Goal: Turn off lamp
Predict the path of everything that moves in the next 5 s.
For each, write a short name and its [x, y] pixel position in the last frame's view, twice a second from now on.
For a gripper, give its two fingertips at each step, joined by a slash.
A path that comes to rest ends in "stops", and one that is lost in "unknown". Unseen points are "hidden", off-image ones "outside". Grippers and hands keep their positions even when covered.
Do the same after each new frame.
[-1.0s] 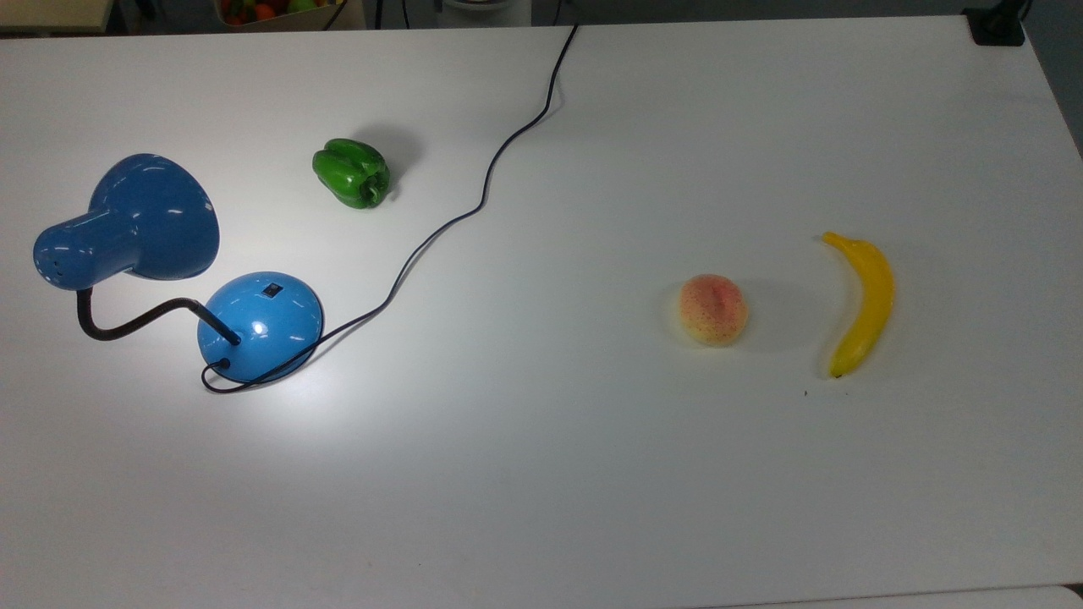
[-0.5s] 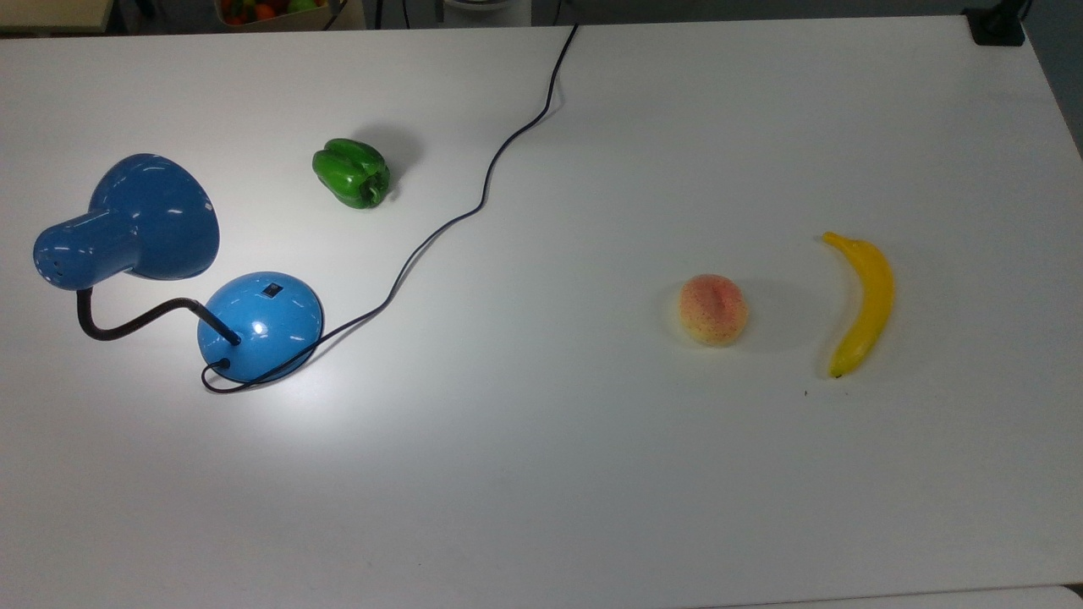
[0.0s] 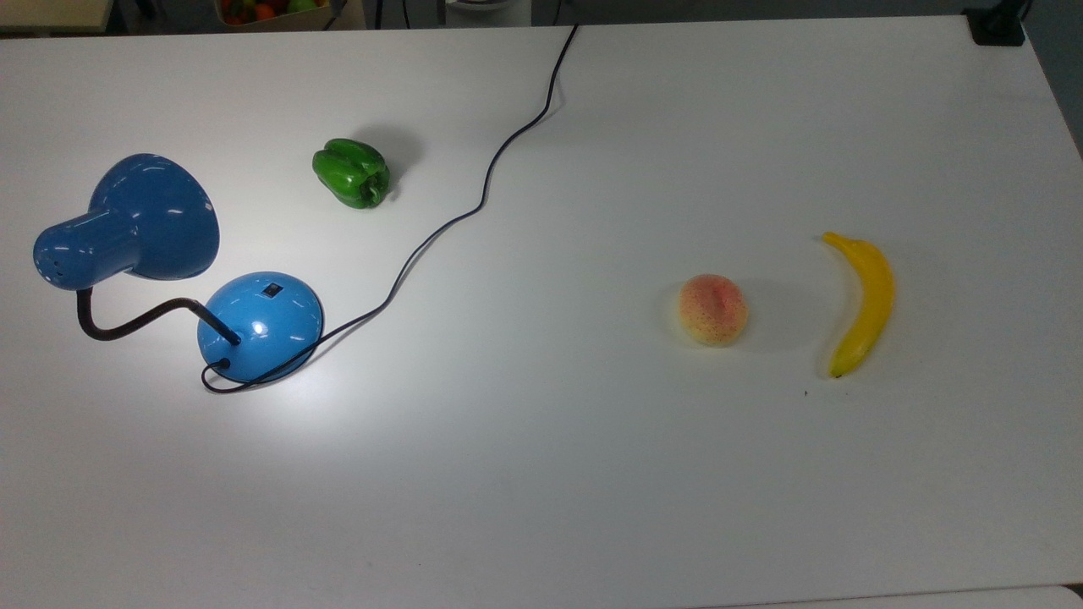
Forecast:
robot gripper: outside [362, 32]/[428, 34] [387, 35]/[397, 35] [387, 65]/[396, 65] [364, 136]/[372, 136] [340, 189]/[347, 190] [314, 225]/[321, 229] [292, 257]/[299, 260] [276, 278]/[283, 282] [270, 289]/[277, 293] [268, 291]/[274, 294]

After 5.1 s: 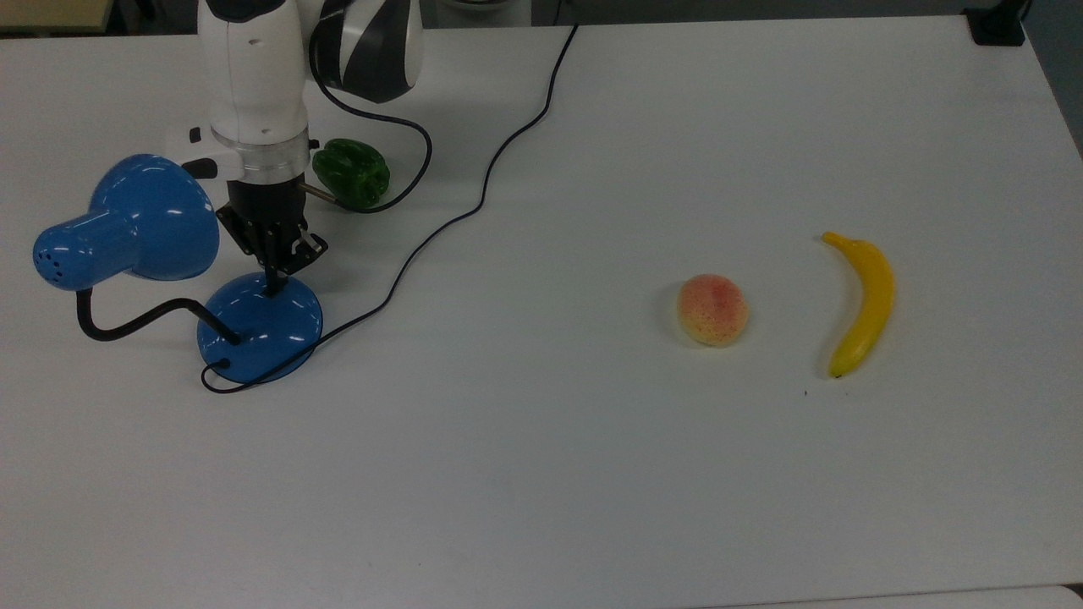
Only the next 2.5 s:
robot gripper: [267, 291]/[274, 294] [272, 284]/[279, 288] [310, 256]/[317, 260] [393, 196]/[402, 198] [425, 115]/[433, 115] [417, 48]/[434, 48]

